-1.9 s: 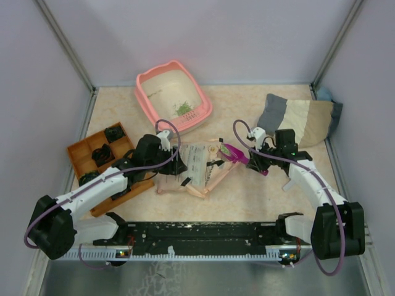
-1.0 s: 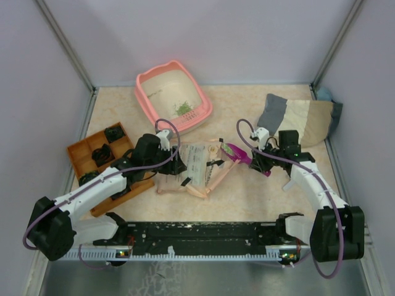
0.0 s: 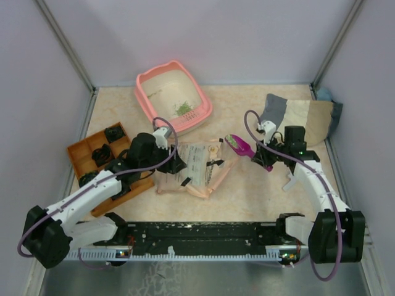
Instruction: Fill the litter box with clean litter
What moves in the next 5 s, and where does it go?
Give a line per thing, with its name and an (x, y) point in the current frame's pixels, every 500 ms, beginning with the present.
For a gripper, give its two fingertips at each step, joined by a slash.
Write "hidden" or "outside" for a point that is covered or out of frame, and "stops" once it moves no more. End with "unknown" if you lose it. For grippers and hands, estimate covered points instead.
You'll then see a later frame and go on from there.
purple litter scoop: (246, 150) (238, 127) (219, 113) hidden (199, 102) (204, 108) (214, 119) (229, 135) (238, 148) (237, 151) (234, 153)
robot's left gripper: (176, 162)/(185, 165) (170, 157)/(182, 163) (163, 159)/(178, 171) (145, 152)/(163, 164) (135, 150)/(154, 158) (134, 149)/(153, 157) (142, 151)/(161, 158) (157, 156)/(174, 162) (163, 165)/(180, 168) (165, 167)/(181, 170) (168, 167)/(183, 169)
robot's right gripper: (253, 158)/(255, 156) (250, 127)/(253, 125) (229, 117)/(231, 114) (214, 103)/(215, 99) (205, 97)/(204, 93) (207, 99)/(206, 95) (222, 109)/(223, 105) (240, 138)/(242, 134) (250, 154)/(251, 150) (244, 157)/(246, 153) (239, 156)/(240, 152)

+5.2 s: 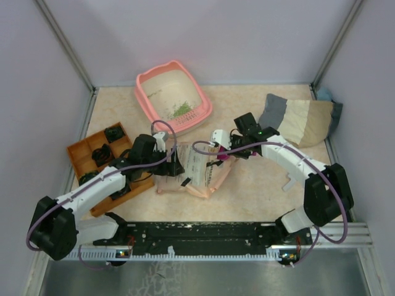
purple litter scoop: (233, 153) (228, 153) (223, 153) (225, 152) (230, 152) (234, 154) (236, 155) (237, 156) (235, 154) (237, 156) (240, 155)
robot's right gripper: (236, 155)/(237, 151) (230, 155)/(230, 151) (224, 155)/(225, 151) (225, 156)/(226, 152) (233, 156)/(234, 152) (238, 158)/(240, 155) (243, 158)/(244, 155) (241, 161)/(243, 158) (238, 159)/(240, 156) (241, 163)/(243, 160) (246, 162)/(249, 159)

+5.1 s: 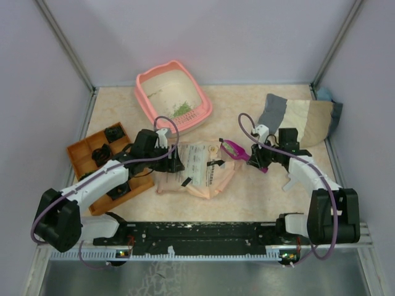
purple litter scoop: (241, 154) (243, 156) (246, 143) (237, 119) (218, 106) (206, 105) (202, 103) (204, 103) (213, 112) (226, 127) (240, 143)
robot's left gripper: (171, 167)/(184, 168) (170, 166)/(183, 168) (167, 160)/(180, 164) (161, 158)/(177, 165) (152, 155)/(169, 163) (131, 148)/(151, 154) (125, 148)/(145, 152) (124, 148)/(145, 152) (131, 148)/(152, 152) (151, 156)/(169, 161) (161, 166)/(177, 169)
robot's right gripper: (248, 161)/(250, 159) (250, 163)/(253, 161) (253, 151)/(256, 149) (243, 128)/(246, 126) (227, 111)/(230, 107) (217, 102)/(218, 98) (212, 98)/(211, 94) (212, 98)/(211, 94) (218, 99)/(219, 95) (241, 131)/(243, 127) (251, 147)/(253, 143)

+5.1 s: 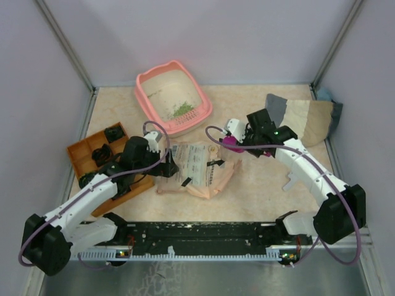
purple litter scoop: (243, 147) (239, 154) (236, 156) (231, 154) (227, 154) (228, 154) (232, 154) (236, 155) stops
robot's left gripper: (161, 166)/(178, 169) (163, 166)/(180, 169) (165, 166)/(181, 168) (168, 167)/(183, 169) stops
robot's right gripper: (251, 150)/(253, 147) (247, 157)/(248, 153) (240, 158)/(241, 154) (233, 156)/(234, 152) (227, 156)/(228, 152) (227, 155)/(228, 152) (236, 156)/(237, 152) (242, 159)/(243, 156) (244, 159)/(245, 156) (241, 161)/(242, 158) (238, 159)/(239, 156)

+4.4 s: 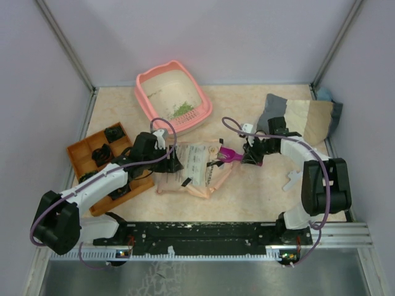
purple litter scoop: (236, 156) (235, 156) (235, 157) (239, 157) (242, 154) (244, 147) (245, 137) (229, 121) (217, 107) hidden hidden
robot's left gripper: (170, 166)/(182, 167) (170, 166)/(182, 167) (170, 167)/(182, 167) (170, 167)/(182, 168) (170, 167)/(182, 168) (169, 167)/(182, 168) (167, 161)/(181, 164) (159, 157)/(175, 163) (149, 154)/(166, 162) (134, 149)/(154, 155) (128, 148)/(149, 153)
robot's right gripper: (241, 161)/(242, 158) (239, 159)/(240, 156) (238, 161)/(239, 158) (243, 162)/(245, 159) (249, 161)/(251, 158) (252, 160)/(255, 158) (252, 146)/(254, 144) (234, 128)/(237, 125) (221, 111)/(224, 108) (216, 100)/(217, 96) (214, 99)/(214, 95)

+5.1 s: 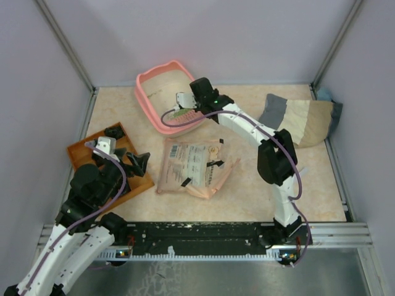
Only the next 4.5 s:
purple litter scoop: hidden (203, 103) (202, 104) (210, 110) (226, 126) (242, 142) (244, 151) (239, 155) (235, 154) (231, 153)
robot's left gripper: (127, 148)/(148, 153) (127, 148)/(147, 152) (127, 148)/(148, 152) (129, 149)/(150, 153) (144, 154)/(163, 159) (154, 162)/(171, 164) (159, 166)/(174, 167) (163, 168)/(177, 169) (165, 170)/(178, 171) (167, 171)/(180, 172)
robot's right gripper: (213, 98)/(213, 94) (211, 99)/(211, 95) (211, 99)/(210, 95) (216, 107)/(216, 103) (234, 130)/(236, 125) (251, 146)/(253, 142) (252, 156)/(253, 152) (246, 159)/(248, 155) (241, 156)/(241, 152) (234, 155)/(234, 151)

